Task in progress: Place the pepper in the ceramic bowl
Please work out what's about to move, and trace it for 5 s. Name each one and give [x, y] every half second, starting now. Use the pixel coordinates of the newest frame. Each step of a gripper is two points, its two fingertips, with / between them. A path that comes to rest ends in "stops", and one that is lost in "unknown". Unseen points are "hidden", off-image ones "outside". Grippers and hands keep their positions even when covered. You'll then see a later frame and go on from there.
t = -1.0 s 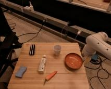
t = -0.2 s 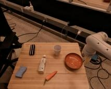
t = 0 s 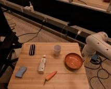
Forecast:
orange-red pepper: [51, 76] [51, 76] [51, 76] [51, 76] [51, 76] [51, 76] [51, 76] [51, 76] [51, 76] [51, 76] [54, 67]
robot's right gripper: [86, 63]/[83, 53] [86, 63]/[83, 53] [86, 63]/[83, 53] [86, 63]/[83, 53] [72, 64]/[68, 54] [66, 66]/[61, 56] [64, 70]/[59, 59] [57, 77]/[52, 67] [51, 81]/[46, 71] [49, 82]/[46, 75] [49, 74]/[49, 73]

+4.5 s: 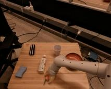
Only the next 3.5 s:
orange-red pepper: [51, 76] [54, 67] [58, 58] [61, 54] [65, 52] [70, 52] [73, 56] [73, 58]
robot's right gripper: [49, 82]/[46, 75] [49, 74]/[49, 73] [53, 62]/[53, 61] [60, 54]/[60, 53] [62, 52]/[62, 51] [68, 51]/[69, 50] [69, 59]/[71, 52] [70, 61]/[72, 52]

